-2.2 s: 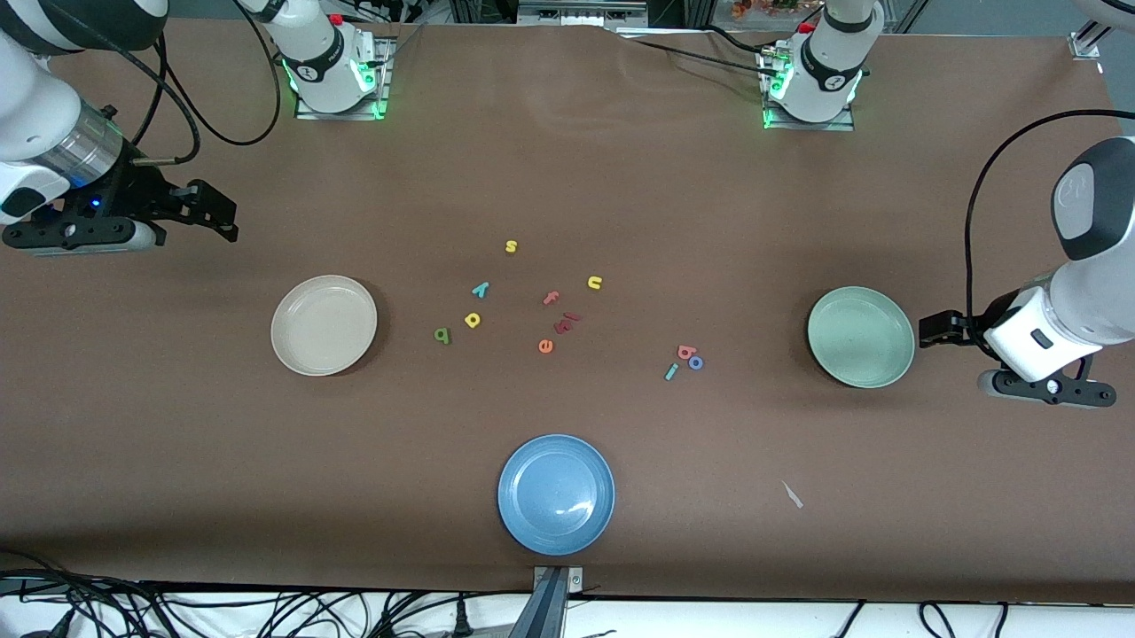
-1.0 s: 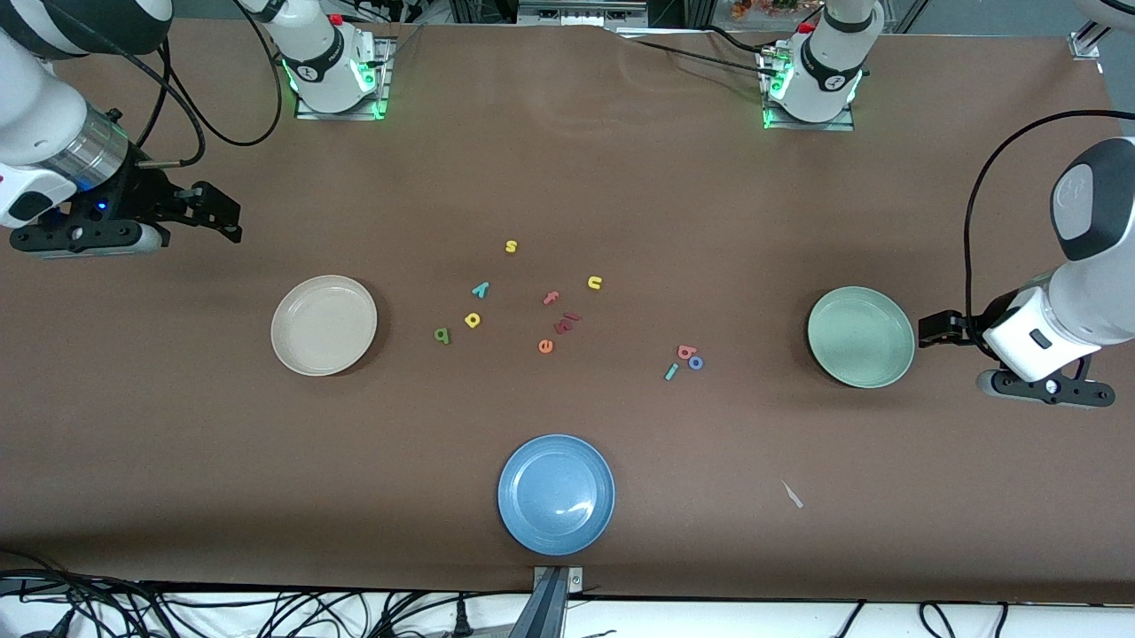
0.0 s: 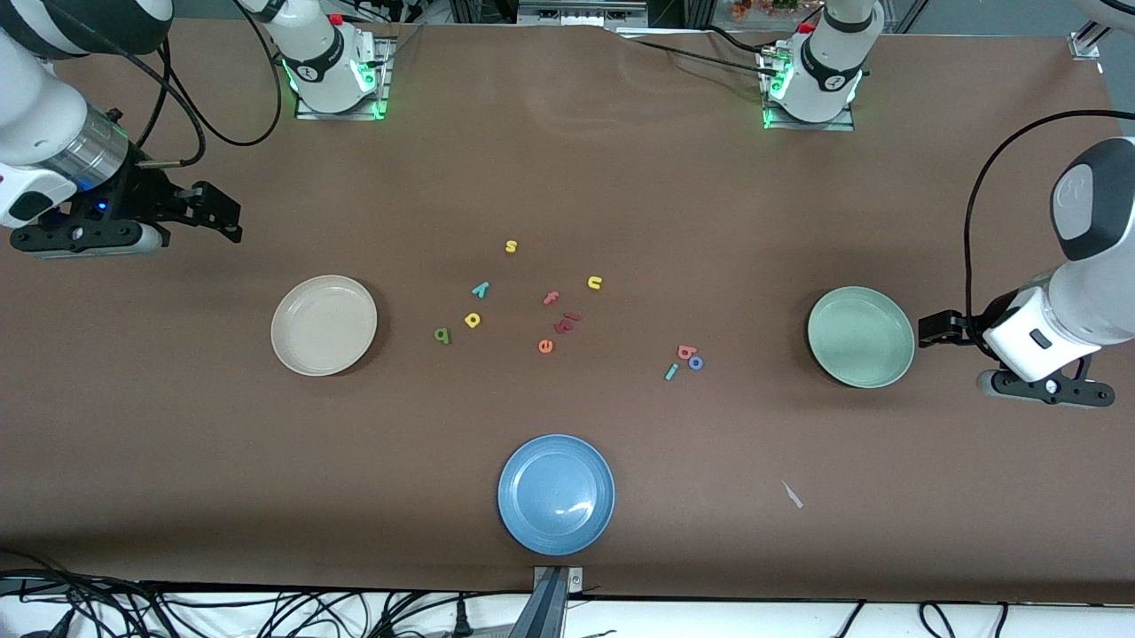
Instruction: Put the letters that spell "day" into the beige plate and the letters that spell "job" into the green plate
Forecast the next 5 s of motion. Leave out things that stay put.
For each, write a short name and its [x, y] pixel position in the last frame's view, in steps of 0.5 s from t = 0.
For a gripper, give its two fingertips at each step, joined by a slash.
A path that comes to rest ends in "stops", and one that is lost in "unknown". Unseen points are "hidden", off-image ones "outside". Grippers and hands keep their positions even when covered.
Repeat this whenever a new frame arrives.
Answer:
robot's left gripper: [922, 340]/[987, 349] [922, 340]/[986, 349] [922, 340]/[986, 349] [922, 340]/[986, 349] [922, 339]/[986, 350] [927, 338]/[991, 350] [917, 341]/[980, 346] [790, 359]/[843, 346] [700, 382]/[739, 356] [687, 374]/[713, 353] [688, 371]/[708, 354]
robot's right gripper: [171, 242]/[236, 238] [171, 242]/[236, 238] [171, 242]/[236, 238] [171, 242]/[236, 238] [171, 242]/[236, 238] [171, 241]/[237, 237] [172, 240]/[237, 236] [177, 240]/[242, 236] [258, 272]/[317, 264] [368, 306]/[421, 307] [407, 330]/[452, 332]

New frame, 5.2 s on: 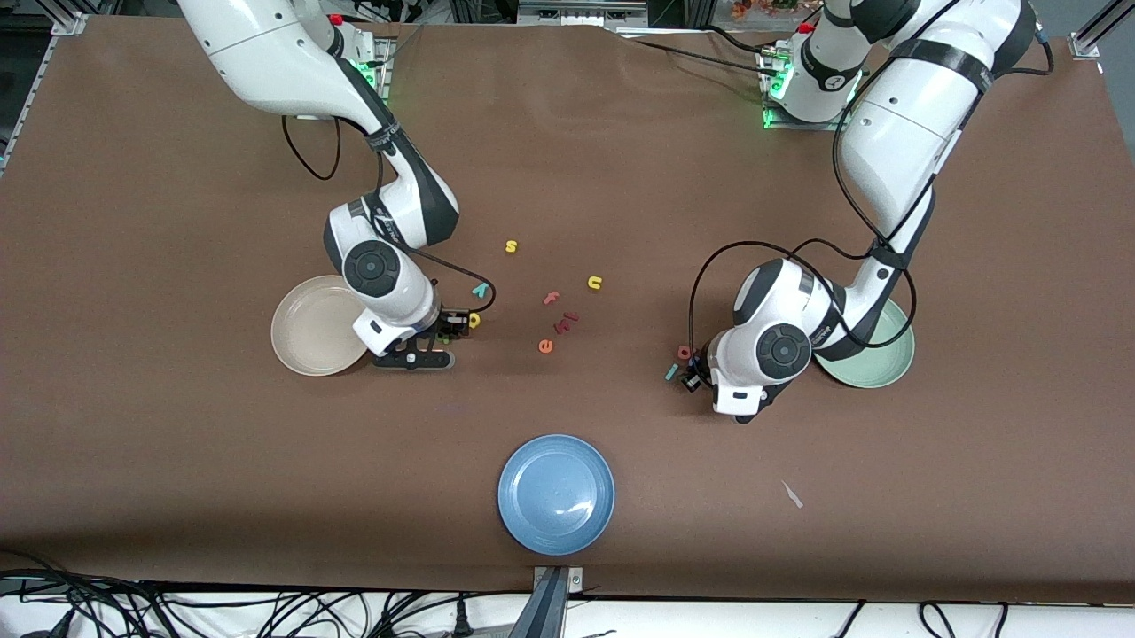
green letter d: [442, 335] [442, 335] [442, 335] hidden hidden hidden hidden hidden [344, 323] stops
robot's left gripper: [688, 370]/[705, 355] [691, 365]/[699, 357] [770, 355]/[782, 347] [859, 335]/[871, 330] [845, 340]/[874, 328] [789, 350]/[828, 321] [709, 373]/[729, 333] [689, 368]/[698, 331] [682, 365]/[689, 334] [680, 359]/[683, 347] [716, 367]/[722, 357]
robot's right gripper: [423, 334]/[456, 335] [425, 336]/[456, 336] [434, 338]/[448, 338] [415, 343]/[429, 342] [347, 340]/[361, 337] [325, 325]/[350, 321] [330, 321]/[379, 315] [413, 308]/[459, 319] [464, 315]/[485, 324] stops

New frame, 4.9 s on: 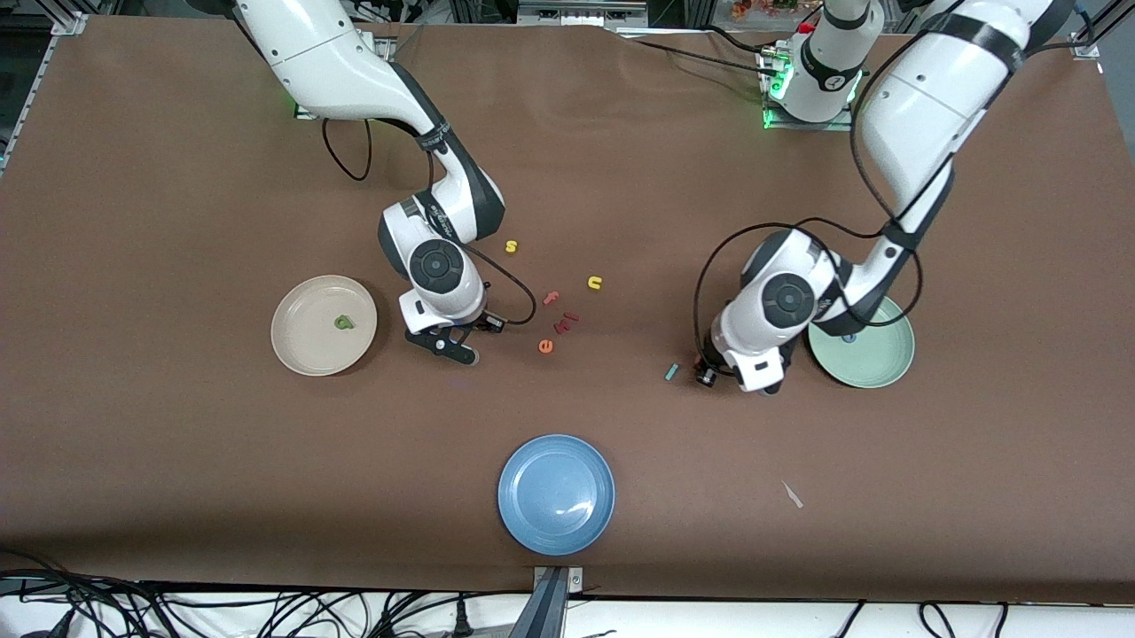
robot's left gripper: [699, 367]/[704, 356] [809, 345]/[819, 336] [866, 324]/[876, 318] [855, 333]/[879, 319] [762, 355]/[805, 332] [686, 380]/[730, 363] [658, 374]/[699, 366] [659, 372]/[687, 367] [668, 373]/[678, 371] [690, 372]/[693, 371] [807, 333]/[811, 333]
robot's right gripper: [468, 321]/[481, 326] [424, 324]/[438, 328] [334, 324]/[349, 325] [306, 319]/[330, 318] [335, 313]/[382, 313] [418, 288]/[458, 300] [459, 282]/[488, 295] [463, 287]/[487, 298] [471, 289]/[484, 295] [470, 289]/[481, 293] [380, 305]/[393, 308]

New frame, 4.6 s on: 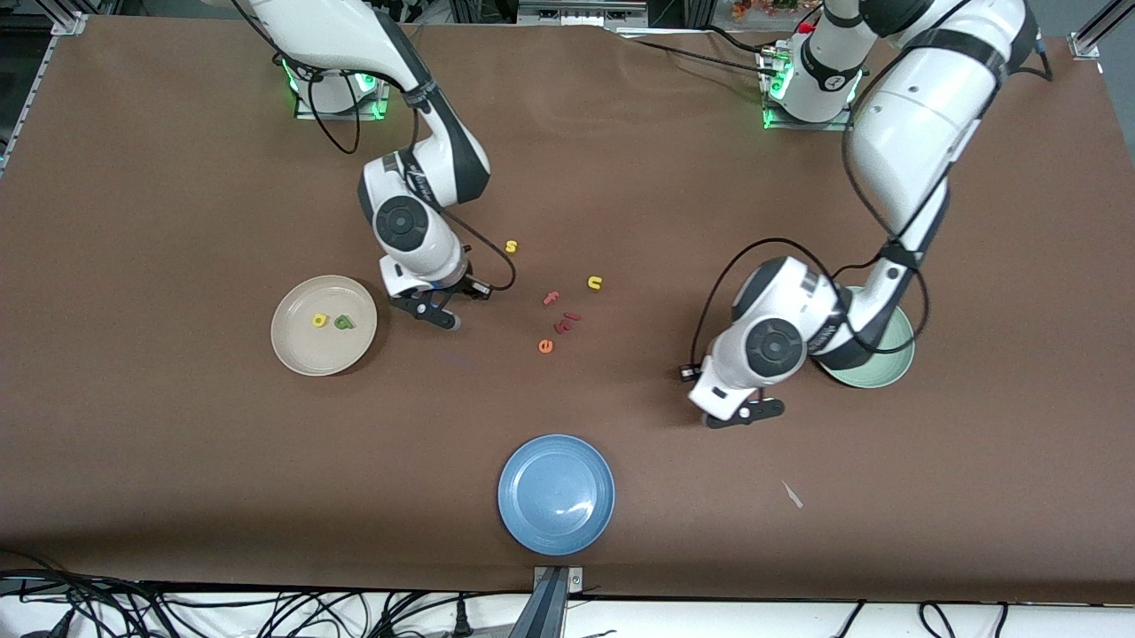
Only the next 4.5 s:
robot's left gripper: [704, 370]/[707, 369] [830, 326]/[834, 326] [850, 312]/[853, 312] [847, 322]/[873, 322] [915, 334]/[972, 329] [961, 326]/[1027, 320] [965, 324]/[1032, 320] [944, 326]/[1011, 324] [963, 319]/[1028, 321] [961, 317]/[1028, 322]
robot's right gripper: [462, 290]/[473, 295] [359, 309]/[372, 311] [314, 309]/[332, 311] [296, 306]/[344, 309] [275, 291]/[331, 289] [224, 277]/[291, 273] [186, 271]/[253, 267] [176, 234]/[244, 237] [136, 229]/[205, 230] [142, 232]/[211, 232]

